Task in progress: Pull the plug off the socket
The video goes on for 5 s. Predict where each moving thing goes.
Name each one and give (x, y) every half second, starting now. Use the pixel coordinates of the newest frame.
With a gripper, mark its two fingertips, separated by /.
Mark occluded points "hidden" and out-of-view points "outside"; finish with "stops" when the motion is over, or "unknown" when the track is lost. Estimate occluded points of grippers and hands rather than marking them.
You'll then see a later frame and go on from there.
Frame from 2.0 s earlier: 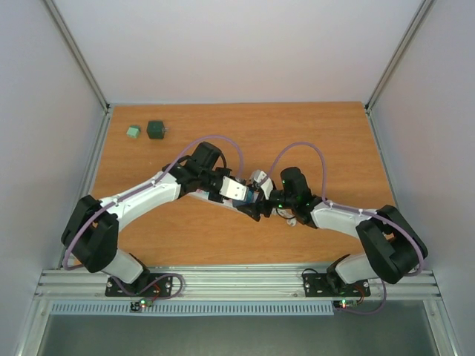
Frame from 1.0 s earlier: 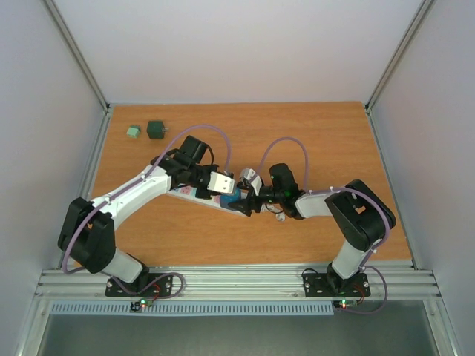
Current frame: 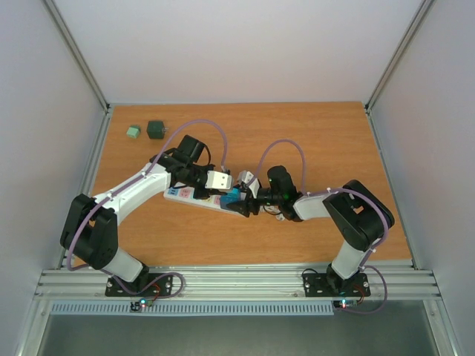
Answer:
white power strip: (207, 200) (206, 201) (206, 206) (202, 213) stops
light blue plug: (232, 194) (232, 195) (231, 197) (228, 198) (223, 196) (219, 191) (215, 190) (217, 194) (217, 193) (217, 191) (217, 189)
dark blue cube adapter: (230, 201) (230, 202) (230, 207) (228, 212) stops
robot's left gripper: (228, 189)/(227, 194) (227, 190)/(226, 195) (227, 194)/(226, 198) (224, 196)/(224, 200) (220, 195)/(220, 200) (216, 189)/(215, 194) (211, 188)/(210, 192) (212, 191)/(211, 195) (213, 190)/(212, 195) stops
robot's right gripper: (227, 205)/(231, 188) (227, 205)/(231, 190) (229, 210)/(231, 195) (227, 217)/(228, 201) (227, 217)/(228, 201) (226, 218)/(228, 197) (226, 205)/(230, 185) (222, 196)/(226, 176) (222, 201)/(224, 181) stops

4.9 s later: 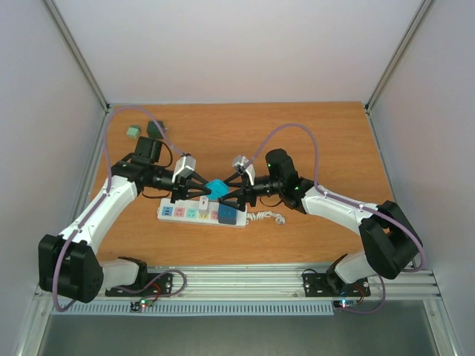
light blue plug: (217, 189) (217, 188) (218, 191) (218, 193) (218, 193) (218, 190) (217, 187) (216, 188) (213, 188) (210, 178) hidden
robot's left gripper: (213, 187)/(212, 192) (213, 187)/(212, 191) (216, 190)/(215, 194) (216, 192)/(215, 196) (216, 192)/(215, 197) (217, 190)/(216, 194) (216, 186)/(215, 191) (213, 187)/(212, 191) (211, 187)/(210, 191) (210, 180)/(210, 184) (186, 161)/(189, 164)
robot's right gripper: (219, 200)/(222, 183) (218, 199)/(223, 183) (216, 198)/(221, 182) (215, 198)/(220, 182) (216, 197)/(221, 178) (217, 193)/(222, 172) (217, 190)/(221, 168) (220, 197)/(223, 175) (215, 191)/(220, 172) (213, 181)/(219, 161) (218, 169)/(230, 148)

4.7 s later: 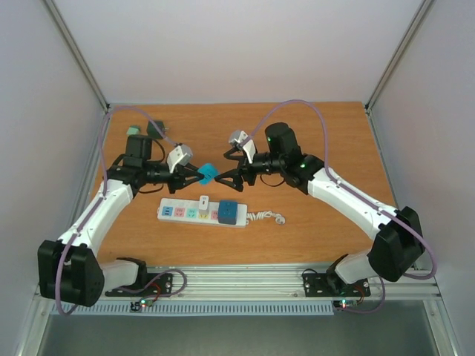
light blue plug: (208, 174) hidden hidden hidden hidden hidden (125, 156) hidden hidden hidden hidden
robot's left gripper: (202, 172)/(203, 175) (163, 152)/(167, 155) (129, 146)/(133, 148) (122, 152)/(126, 154) (119, 153)/(123, 155) (116, 145)/(138, 158) (133, 138)/(153, 153) (169, 171)/(178, 193) (172, 180)/(180, 201) (171, 167)/(182, 188) (174, 173)/(183, 192)
robot's right gripper: (215, 177)/(223, 155) (219, 159)/(236, 139) (226, 157)/(245, 140) (233, 157)/(253, 143) (235, 157)/(255, 145) (233, 162)/(252, 148) (232, 178)/(246, 161) (234, 201)/(242, 182) (228, 207)/(237, 188) stops

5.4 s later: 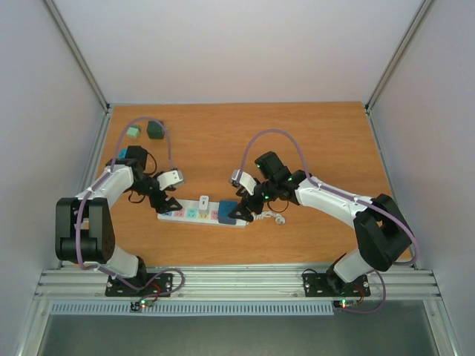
robot's left gripper: (177, 189)/(182, 208) (179, 197)/(181, 220) (182, 198)/(182, 219) (192, 205)/(192, 216) (192, 205)/(192, 215) (193, 206)/(193, 215) stops
robot's right gripper: (228, 214)/(235, 194) (225, 224)/(231, 202) (224, 222)/(230, 202) stops

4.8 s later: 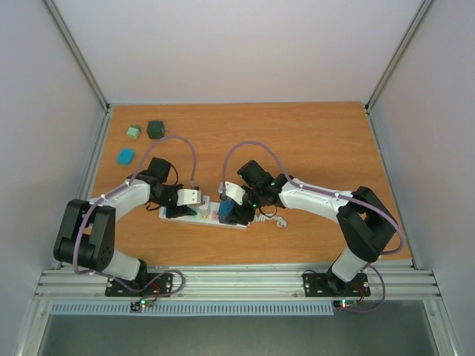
dark blue cube adapter: (228, 211) (226, 209) (225, 205) (226, 188) (229, 160) (226, 156) (221, 155) (218, 156) (206, 153) (175, 149) hidden
robot's left gripper: (196, 205)/(196, 214) (196, 205)/(196, 214) (196, 205)/(196, 214) (193, 185)/(195, 207) (191, 155)/(200, 181) (201, 148)/(213, 172) (211, 147)/(224, 168) (215, 151)/(224, 165) (204, 148)/(215, 160) (167, 149)/(183, 153) (151, 149)/(168, 151)
robot's right gripper: (225, 219)/(229, 203) (224, 217)/(228, 202) (221, 213)/(225, 197) (222, 194)/(227, 180) (226, 160)/(235, 154) (221, 155)/(231, 156) (216, 153)/(225, 156) (213, 155)/(222, 158) (216, 151)/(229, 155) (233, 146)/(248, 146) (234, 146)/(248, 145)

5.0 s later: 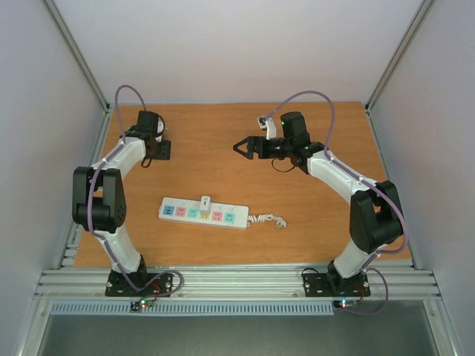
robot's left gripper: (150, 150)/(167, 152) (144, 152)/(161, 153) (145, 153)/(161, 153) (138, 140)/(163, 143) (150, 132)/(172, 142) (183, 160)/(193, 182) (193, 177)/(194, 203) (200, 191)/(198, 215) (203, 190)/(201, 213) (209, 196)/(206, 217) (210, 200)/(207, 217)
robot's right gripper: (234, 146)/(248, 145) (234, 147)/(248, 145) (233, 149)/(247, 147) (233, 156)/(245, 152) (237, 177)/(247, 169) (230, 202)/(238, 188) (228, 221)/(235, 201) (226, 223)/(232, 201) (225, 227)/(230, 206) stops

